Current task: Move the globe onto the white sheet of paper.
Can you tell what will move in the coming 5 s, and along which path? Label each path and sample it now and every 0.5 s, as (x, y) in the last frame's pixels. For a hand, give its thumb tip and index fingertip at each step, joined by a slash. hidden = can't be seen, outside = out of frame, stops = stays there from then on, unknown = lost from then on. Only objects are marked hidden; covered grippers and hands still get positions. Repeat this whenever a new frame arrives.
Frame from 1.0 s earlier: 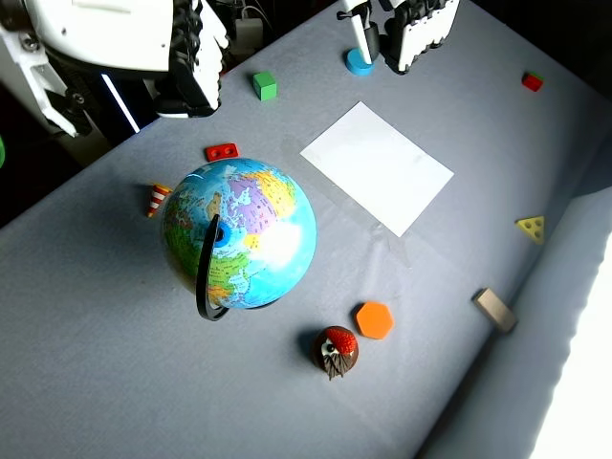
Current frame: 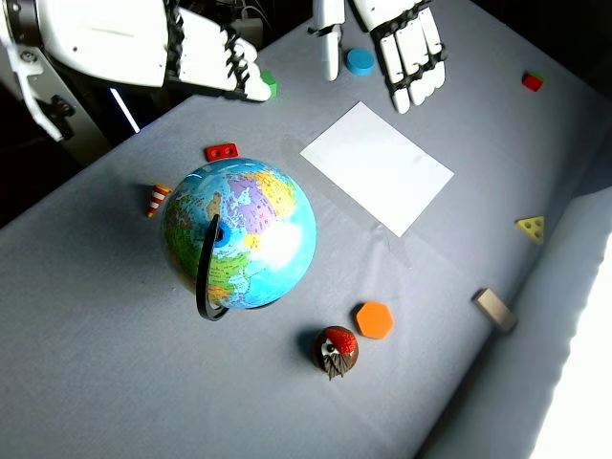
globe on black stand: (239, 236) (239, 236) (239, 236) (239, 236) (239, 236) (250, 229) (264, 220) (277, 211) (303, 182) (331, 165) (367, 150)
left robot hand: (164, 33)/(252, 53) (145, 75)/(222, 113) (120, 129)/(195, 155) (102, 185)/(182, 204) (109, 226)/(195, 246) (130, 235)/(216, 253) (155, 235)/(239, 252) (181, 235)/(261, 251) (204, 208)/(282, 224) (231, 189)/(304, 205) (263, 173)/(332, 192)
right robot hand: (331, 78)/(403, 111) (308, 100)/(375, 130) (310, 106)/(372, 135) (312, 108)/(373, 136) (313, 110)/(374, 137) (312, 113)/(372, 140) (310, 116)/(370, 144) (308, 120)/(368, 148) (302, 118)/(364, 147) (300, 113)/(361, 145) (300, 115)/(359, 145)

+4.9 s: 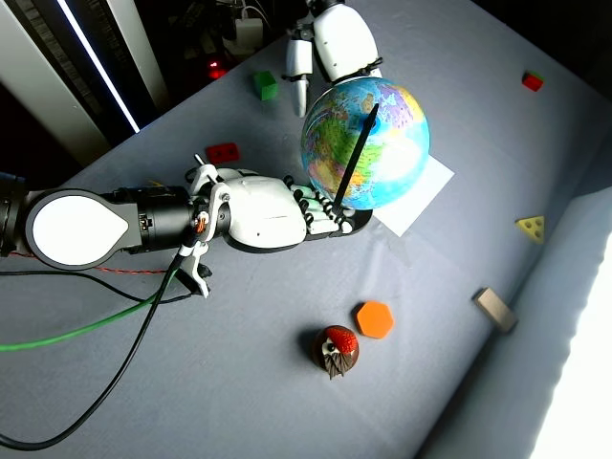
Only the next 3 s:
globe on black stand: (363, 153) (382, 136) (401, 119) (407, 111) (409, 110) (405, 117) (405, 117)
left robot hand: (258, 176)/(329, 196) (281, 160)/(345, 175) (304, 143)/(361, 153) (312, 133)/(364, 142) (304, 132)/(355, 141) (260, 142)/(321, 164) (199, 149)/(277, 197)
right robot hand: (300, 116)/(360, 145) (299, 114)/(356, 142) (297, 112)/(352, 140) (296, 104)/(352, 133) (281, 96)/(339, 128) (249, 91)/(310, 129) (223, 90)/(290, 132)

